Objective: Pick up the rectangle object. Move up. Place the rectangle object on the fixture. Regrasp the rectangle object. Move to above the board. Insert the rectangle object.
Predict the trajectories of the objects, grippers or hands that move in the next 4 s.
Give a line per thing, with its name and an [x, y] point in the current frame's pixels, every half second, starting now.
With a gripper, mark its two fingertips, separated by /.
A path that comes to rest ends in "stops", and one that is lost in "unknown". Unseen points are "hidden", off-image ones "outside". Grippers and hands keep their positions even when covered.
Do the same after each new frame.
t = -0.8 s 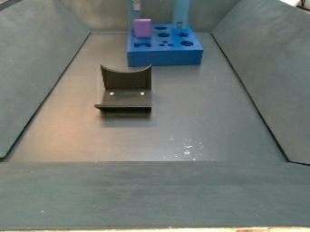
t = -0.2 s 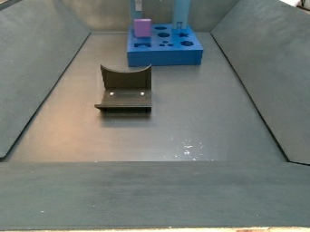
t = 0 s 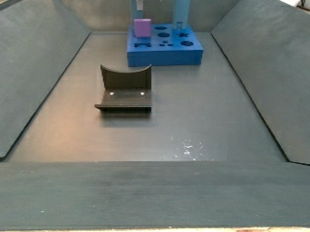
blue-gray rectangular peg: [137, 11] [137, 13] [138, 14] [139, 15] [143, 16] [146, 20] [148, 22] [148, 25] [146, 28]
gripper: [139, 4]/[140, 9] [138, 8]/[139, 13] [139, 9]/[140, 13] [141, 9]/[141, 13] [145, 10]/[145, 14] [149, 14]/[149, 18] [149, 18]/[150, 22] [149, 19]/[150, 22] [148, 25]/[149, 28]

